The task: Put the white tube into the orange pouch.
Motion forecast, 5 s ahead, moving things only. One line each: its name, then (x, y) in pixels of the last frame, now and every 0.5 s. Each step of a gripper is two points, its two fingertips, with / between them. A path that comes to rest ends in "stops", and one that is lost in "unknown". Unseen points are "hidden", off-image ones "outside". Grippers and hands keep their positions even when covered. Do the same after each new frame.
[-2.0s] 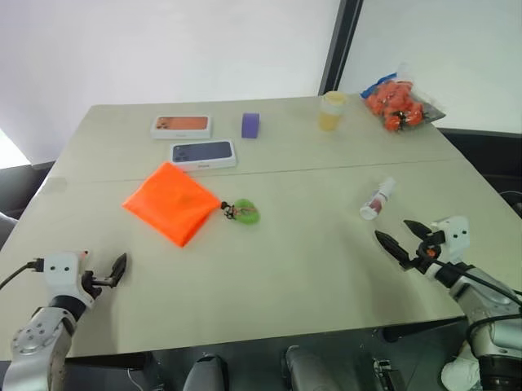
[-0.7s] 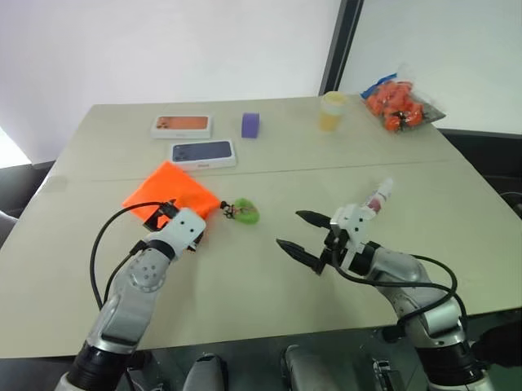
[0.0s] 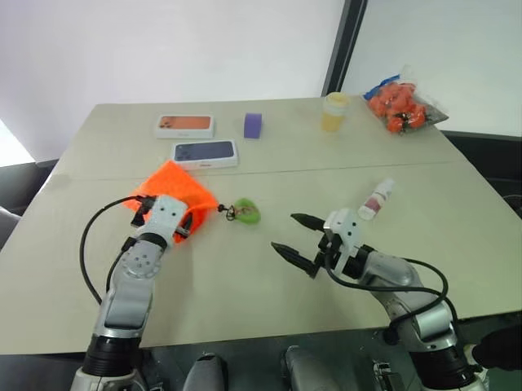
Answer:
white tube with pink label: (378, 199) (380, 201) (380, 201) (379, 200) (380, 201) (379, 200) (375, 198) (369, 192) (325, 197) (249, 229) (227, 228)
left gripper: (154, 199)/(192, 213) (151, 198)/(189, 214) (158, 195)/(188, 219) (166, 202)/(186, 218) (175, 203)/(188, 210) (191, 202)/(202, 207) (199, 205)/(209, 210) (203, 207)/(213, 212) (197, 206)/(206, 211) (191, 205)/(200, 209) (200, 207)/(209, 210)
right gripper: (271, 242)/(290, 215) (270, 242)/(289, 216) (269, 241)/(289, 214) (270, 236)/(290, 209) (289, 218)/(314, 197) (327, 200)/(355, 190) (348, 202)/(372, 197) (362, 200)/(378, 199) (325, 209)/(339, 202) (258, 245)/(269, 229) (233, 241)/(243, 227)

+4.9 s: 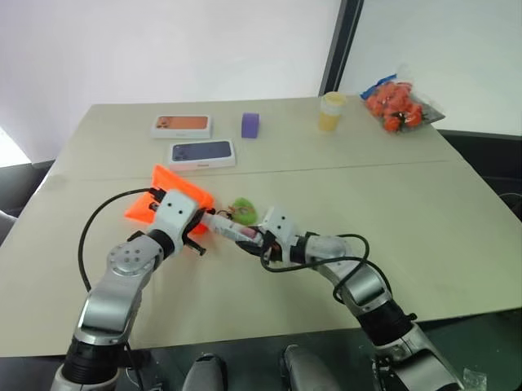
orange drawstring pouch: (170, 201) (177, 209) (184, 219) (188, 220) (190, 222) (193, 224) (196, 226) (195, 225) (193, 225) stops
white tube with pink label: (229, 228) (219, 227) (203, 233) (201, 236) (201, 236) (201, 236) (201, 236) (202, 237) (202, 237) hidden hidden
green plush charm: (243, 212) (243, 211) (242, 211) hidden (246, 215) (247, 214) (247, 213) (257, 199) (265, 185) (263, 178) (264, 176)
left gripper: (197, 205)/(206, 209) (214, 215)/(222, 218) (221, 231)/(228, 236) (222, 234)/(228, 238) (194, 244)/(202, 246) (188, 232)/(203, 240) (183, 221)/(203, 234) (199, 207)/(221, 225) (222, 196)/(245, 221) (226, 197)/(254, 221) (225, 194)/(256, 216)
right gripper: (235, 242)/(245, 227) (225, 239)/(233, 225) (207, 243)/(214, 228) (207, 251)/(217, 229) (232, 255)/(245, 220) (242, 237)/(250, 217) (252, 220)/(254, 213) (262, 207)/(265, 202) (269, 195)/(273, 189) (268, 188)/(272, 182) (268, 187)/(272, 180)

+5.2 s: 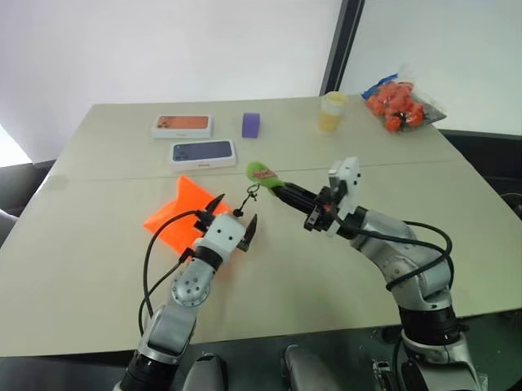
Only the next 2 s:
green plush charm: (264, 176) (270, 173) (277, 170) (285, 166) (291, 167)
left gripper: (225, 193)/(257, 213) (225, 204)/(248, 219) (225, 218)/(237, 227) (223, 229)/(229, 234) (223, 236)/(229, 241)
right gripper: (268, 187)/(272, 180) (274, 182)/(279, 176) (282, 177)/(286, 171) (290, 172)/(295, 166) (296, 173)/(301, 167)

